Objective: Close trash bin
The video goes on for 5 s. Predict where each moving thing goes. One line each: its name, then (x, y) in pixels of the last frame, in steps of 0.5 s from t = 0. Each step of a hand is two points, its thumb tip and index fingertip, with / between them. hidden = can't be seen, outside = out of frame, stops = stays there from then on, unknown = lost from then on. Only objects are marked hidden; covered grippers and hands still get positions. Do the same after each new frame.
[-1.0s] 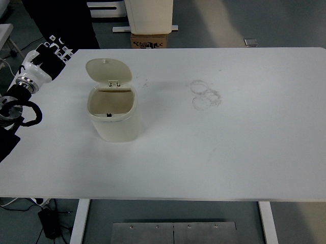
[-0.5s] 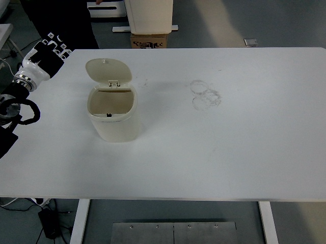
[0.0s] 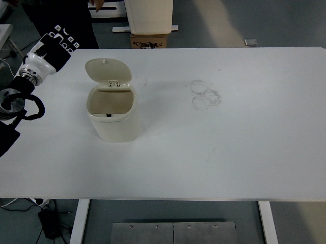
cream trash bin lid: (109, 72) (109, 72) (109, 72) (109, 72) (109, 72) (108, 80) (110, 94) (111, 98) stops
black and white robot hand: (63, 31)/(66, 20) (42, 18)/(47, 1) (70, 21)/(94, 3) (105, 72)/(112, 46) (93, 86)/(109, 55) (100, 110)/(107, 83) (100, 125)/(111, 97) (100, 132)/(110, 104) (102, 137)/(112, 108) (107, 106)/(114, 77) outside

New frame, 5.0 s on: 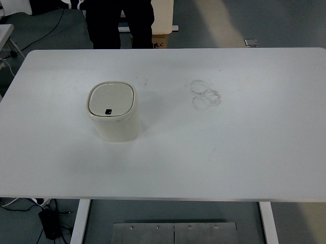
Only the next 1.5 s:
black and white robot hand: outside outside (47, 24)/(39, 19) (50, 39)/(43, 36)

